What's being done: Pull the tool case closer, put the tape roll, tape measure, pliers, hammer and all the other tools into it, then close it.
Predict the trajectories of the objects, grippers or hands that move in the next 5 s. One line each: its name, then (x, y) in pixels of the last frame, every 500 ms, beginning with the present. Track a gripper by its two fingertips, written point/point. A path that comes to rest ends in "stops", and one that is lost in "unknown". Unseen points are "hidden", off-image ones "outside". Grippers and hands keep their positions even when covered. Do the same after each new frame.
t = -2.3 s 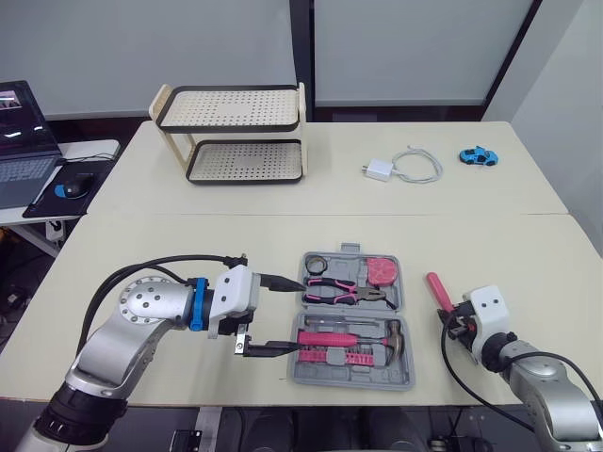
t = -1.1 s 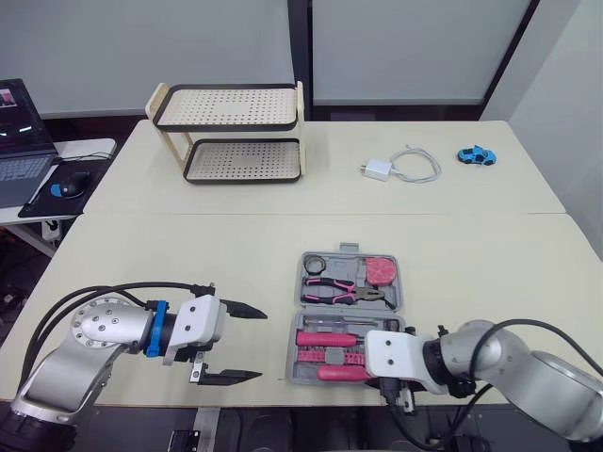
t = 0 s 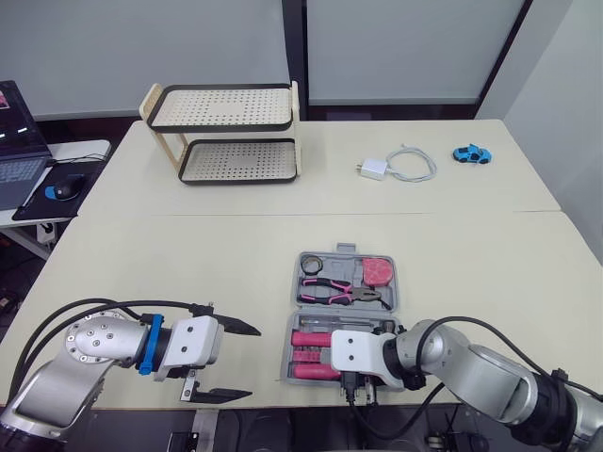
left gripper: (262, 334)/(253, 393) (264, 332)/(255, 391) (265, 330)/(257, 389) (262, 320)/(258, 373) (254, 296)/(261, 337) (265, 309)/(268, 318) (285, 306)/(287, 311) (299, 305)/(301, 307) (303, 305)/(304, 307) stops
right gripper: (341, 370)/(340, 379) (333, 363)/(333, 379) (336, 369)/(336, 374) (357, 363)/(357, 368) (408, 334)/(408, 338) (428, 317)/(428, 320) (407, 315)/(407, 318) (397, 313)/(397, 316) stops

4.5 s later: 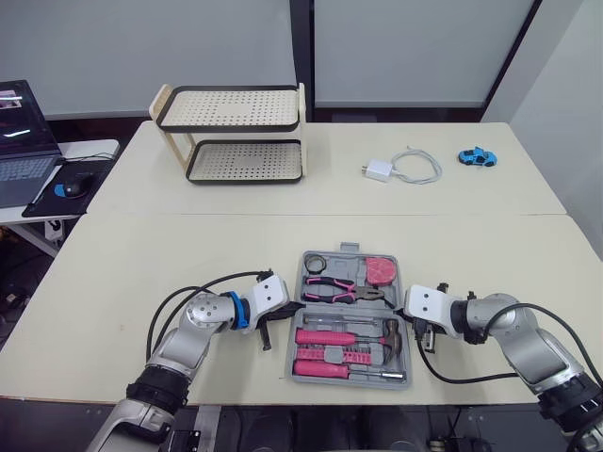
grey tool case: (349, 320) (349, 320) (349, 320) (350, 322) (350, 330) stops
pink-handled screwdriver: (349, 372) (349, 371) (349, 372) (350, 376) (350, 385) (351, 391) stops
black tape roll: (314, 265) (314, 265) (313, 265) (312, 267) (311, 273) stops
pink and black pliers: (343, 292) (343, 292) (343, 292) (342, 294) (342, 301) stops
pink-handled hammer: (349, 340) (349, 340) (349, 340) (350, 342) (350, 350) stops
pink bit holder: (333, 357) (333, 357) (333, 357) (335, 360) (335, 369) stops
clear tester screwdriver: (339, 321) (339, 321) (339, 321) (339, 324) (339, 332) stops
left gripper: (305, 304)/(306, 306) (305, 303)/(306, 305) (303, 305)/(304, 307) (303, 309)/(304, 310) (303, 317)/(304, 319) (302, 321)/(303, 323) (302, 322)/(303, 324) (292, 330)/(293, 333) (299, 350)/(299, 353) (339, 370)/(339, 373) (346, 373)/(346, 376)
right gripper: (394, 311)/(394, 314) (394, 310)/(394, 313) (392, 310)/(392, 313) (392, 311)/(392, 314) (394, 319)/(394, 322) (396, 322)/(396, 325) (396, 322)/(396, 325) (413, 321)/(413, 325) (425, 316)/(425, 319) stops

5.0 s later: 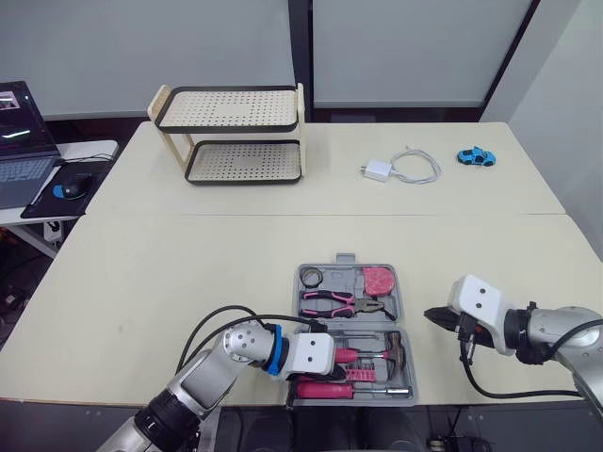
black tape roll: (311, 277) (311, 277) (311, 277) (311, 277) (313, 277) (315, 278) (309, 276) (300, 273) (295, 275) (293, 279) hidden
pink tape measure: (378, 281) (378, 281) (378, 281) (378, 281) (379, 281) (381, 281) (374, 277) (368, 269) (368, 270) (370, 274) hidden
pink and black pliers: (342, 304) (342, 304) (342, 304) (342, 304) (344, 304) (345, 304) (341, 303) (334, 299) (330, 299) (328, 300) hidden
left gripper: (346, 373)/(346, 376) (343, 374)/(343, 377) (343, 374)/(343, 377) (344, 374)/(344, 377) (346, 374)/(345, 377) (348, 374)/(347, 377) (348, 372)/(347, 374) (347, 369)/(346, 372) (344, 368)/(343, 370) (331, 367)/(331, 370) (305, 364)/(305, 367)
right gripper: (424, 312)/(424, 315) (426, 311)/(426, 314) (427, 309)/(425, 314) (428, 306)/(425, 314) (407, 296)/(404, 299) (381, 283)/(377, 281) (370, 275)/(364, 272) (371, 264)/(360, 267) (375, 255)/(359, 272) (386, 266)/(372, 293) (410, 290)/(400, 323)

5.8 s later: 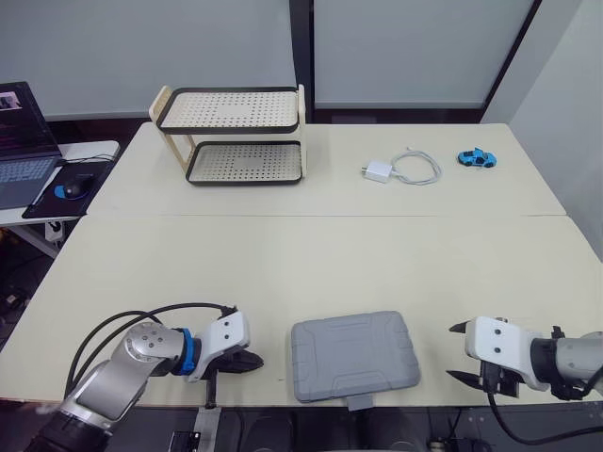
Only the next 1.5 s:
left gripper: (263, 360)/(263, 363) (287, 348)/(287, 352) (294, 338)/(294, 342) (295, 332)/(295, 336)
right gripper: (449, 330)/(446, 371) (423, 349)/(422, 359) (417, 359)/(417, 364) (416, 362)/(416, 367)

